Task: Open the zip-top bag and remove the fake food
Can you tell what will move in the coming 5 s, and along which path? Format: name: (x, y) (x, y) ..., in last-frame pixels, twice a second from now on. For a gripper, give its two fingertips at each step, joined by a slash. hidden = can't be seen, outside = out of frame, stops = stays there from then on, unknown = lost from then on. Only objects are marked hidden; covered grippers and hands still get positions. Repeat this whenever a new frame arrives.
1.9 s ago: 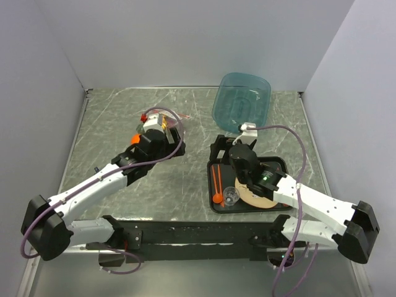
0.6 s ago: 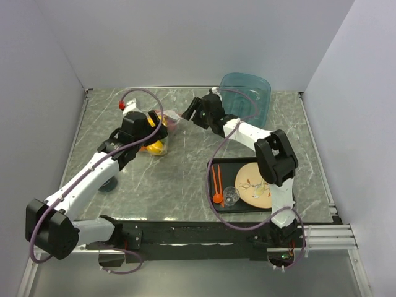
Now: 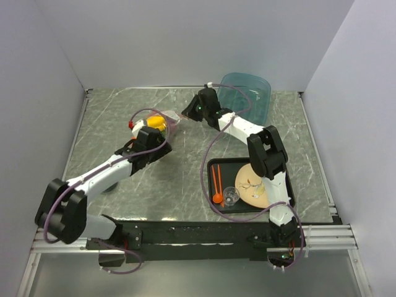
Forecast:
clear zip-top bag with orange zipper: (158, 130) (155, 127) (154, 128) (154, 128) (154, 128) (155, 127) (158, 129) (162, 133) (164, 136) stops
red chili pepper: (168, 120) (170, 126) (170, 126) (170, 126) (170, 125) (170, 125) (173, 127) (177, 130) stops
round orange fruit: (138, 140) (137, 126) (135, 127) (134, 127) (135, 127) (135, 126) (139, 126) (141, 129) stops
robot's left gripper: (158, 154)/(170, 147) (133, 151)/(142, 142) (144, 157)/(152, 150) (149, 157)/(157, 150) (151, 159)/(159, 152) (153, 156)/(162, 149) (157, 152)/(165, 146) (172, 154)/(178, 148) (178, 152)/(179, 151) (180, 151)/(180, 151) (181, 148)/(181, 148)
robot's right gripper: (182, 113)/(184, 114) (180, 142)/(182, 142) (178, 135)/(184, 140) (174, 139)/(177, 143) (171, 137)/(175, 142) (172, 134)/(174, 136) (177, 139)/(177, 139) (181, 146)/(181, 146) (181, 148)/(181, 148) (183, 152)/(187, 156) (183, 151)/(185, 153)

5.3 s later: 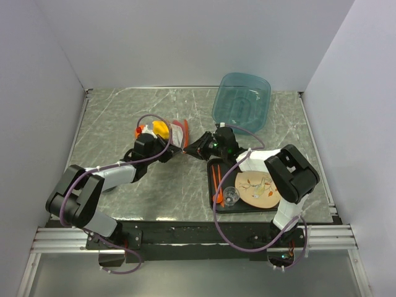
clear zip-top bag with orange zipper: (164, 136) (164, 137) (166, 140) (167, 143) (170, 144) (170, 145) (167, 146) (168, 144) (169, 141) (172, 140) (174, 143)
red chili pepper: (179, 133) (179, 134) (180, 137) (180, 137) (181, 137) (179, 137) (173, 139) (172, 140) (173, 139) (178, 138) (180, 140)
knobbly orange ginger-shaped toy food: (168, 129) (168, 129) (170, 131) (170, 132) (171, 132) (171, 136) (169, 140) (171, 138) (175, 134) stops
yellow bell pepper: (160, 129) (159, 130) (156, 134) (153, 139) (155, 143) (159, 146) (158, 147) (159, 147) (160, 147) stops
round orange fruit: (143, 131) (145, 132) (151, 134) (151, 136) (157, 137) hidden hidden hidden hidden hidden hidden
robot's left gripper: (181, 149)/(181, 149) (180, 151)/(180, 151) (175, 155)/(175, 155) (168, 162)/(168, 162) (166, 165)/(166, 165) (160, 163)/(166, 160) (161, 137)/(171, 136) (156, 140)/(164, 139) (168, 133)/(168, 133) (175, 131)/(175, 131) (177, 133)/(177, 133)
robot's right gripper: (185, 149)/(186, 150) (185, 151)/(185, 151) (186, 140)/(186, 140) (193, 122)/(193, 122) (194, 113)/(194, 113) (188, 110)/(188, 110) (180, 112)/(180, 112) (180, 112)/(180, 112) (185, 117)/(191, 119) (187, 126)/(188, 126) (183, 137)/(189, 138)

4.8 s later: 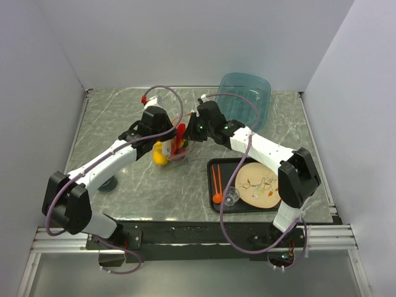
clear zip-top bag with orange zipper: (173, 140) (176, 148) (176, 148) (176, 148) (176, 148) (176, 146) (176, 144) stops
red chili pepper: (179, 138) (181, 143) (180, 143) (180, 144) (181, 145) (184, 147) (187, 143) (200, 122) (227, 98) (230, 108) (228, 105)
robot's left gripper: (176, 130)/(176, 130) (175, 141)/(175, 141) (175, 142)/(175, 142) (175, 142)/(175, 142) (174, 141)/(174, 141) (174, 135)/(174, 135) (173, 134)/(173, 134) (172, 134)/(172, 134) (172, 137)/(172, 137) (175, 133)/(175, 133) (175, 132)/(175, 132)
robot's right gripper: (183, 136)/(185, 137) (186, 144)/(195, 145) (187, 138)/(196, 140) (181, 139)/(190, 141) (176, 139)/(184, 141) (181, 138)/(186, 139) (182, 137)/(186, 137) (191, 109)/(196, 110) (227, 88)/(232, 90) (232, 95)/(244, 101) (190, 122)/(196, 124)

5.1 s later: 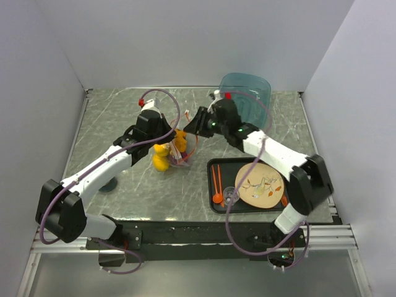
clear zip-top bag with orange zipper: (175, 143) (176, 144) (176, 144) (176, 144) (176, 143) (175, 142) (176, 143) (176, 143) (175, 145) (176, 149) (178, 152)
knobbly orange ginger-shaped toy food: (179, 140) (181, 140) (181, 139) (182, 136) (184, 134) (201, 122) (225, 108) (235, 108) stops
robot's left gripper: (175, 132)/(175, 132) (176, 132)/(176, 132) (178, 134)/(178, 134) (178, 134)/(178, 134) (177, 129)/(177, 129) (176, 129)/(176, 129) (175, 131)/(175, 131) (177, 134)/(177, 134) (178, 135)/(178, 135) (181, 138)/(181, 138) (170, 151)/(172, 150)
robot's right gripper: (184, 129)/(190, 131) (177, 137)/(189, 140) (176, 142)/(186, 145) (180, 140)/(182, 141) (182, 138)/(184, 138) (192, 132)/(194, 132) (229, 102)/(232, 103) (230, 103)/(243, 109) (195, 118)/(200, 119) (181, 146)/(186, 147) (178, 156)/(188, 156)

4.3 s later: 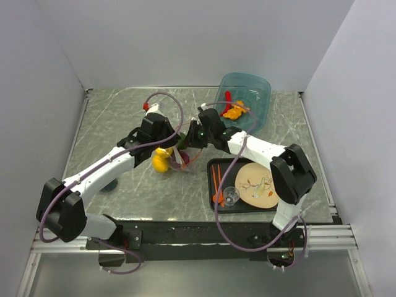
pink-purple toy onion: (181, 158) (182, 159) (183, 160) (183, 160) (183, 160) (184, 159) (189, 153) (206, 141) (232, 115) (234, 112) (232, 119)
yellow bell pepper: (164, 150) (163, 149) (163, 147) (163, 146) (164, 144) stops
robot's left gripper: (180, 137)/(180, 137) (170, 144)/(180, 141) (169, 170)/(169, 170) (171, 167)/(171, 167) (172, 168)/(172, 168) (167, 171)/(167, 171) (169, 167)/(169, 167) (169, 165)/(169, 165) (168, 164)/(168, 164) (158, 144)/(168, 140) (157, 135)/(159, 135)
robot's right gripper: (183, 144)/(186, 144) (178, 153)/(187, 153) (176, 162)/(188, 161) (175, 166)/(188, 165) (173, 168)/(188, 166) (178, 162)/(191, 161) (186, 159)/(200, 157) (202, 146)/(216, 147) (230, 111)/(242, 117) (230, 106)/(244, 113) (196, 151)/(197, 152)

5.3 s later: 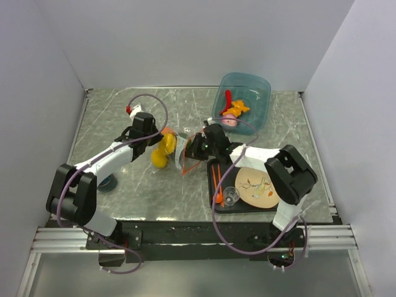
dark round toy fruit with green top: hidden hidden hidden (187, 162) (185, 165) (182, 167) (188, 165) (195, 160) (208, 155) (231, 121) (243, 119)
yellow bell pepper: (168, 144) (166, 152) (168, 156) (169, 156) (169, 155) (169, 153) stops
robot's left gripper: (161, 135)/(161, 135) (164, 143)/(164, 143) (167, 149)/(167, 149) (166, 158)/(167, 157) (171, 169)/(171, 169) (171, 171)/(171, 171) (170, 170)/(170, 170) (170, 169)/(170, 169) (170, 170)/(170, 170) (172, 167)/(172, 167) (170, 162)/(173, 160)
robot's right gripper: (184, 154)/(186, 155) (173, 146)/(182, 151) (172, 149)/(183, 153) (179, 154)/(192, 155) (178, 167)/(192, 164) (174, 170)/(188, 165) (180, 168)/(191, 166) (188, 158)/(199, 158) (202, 156)/(213, 157) (224, 117)/(234, 122) (238, 108)/(252, 117)

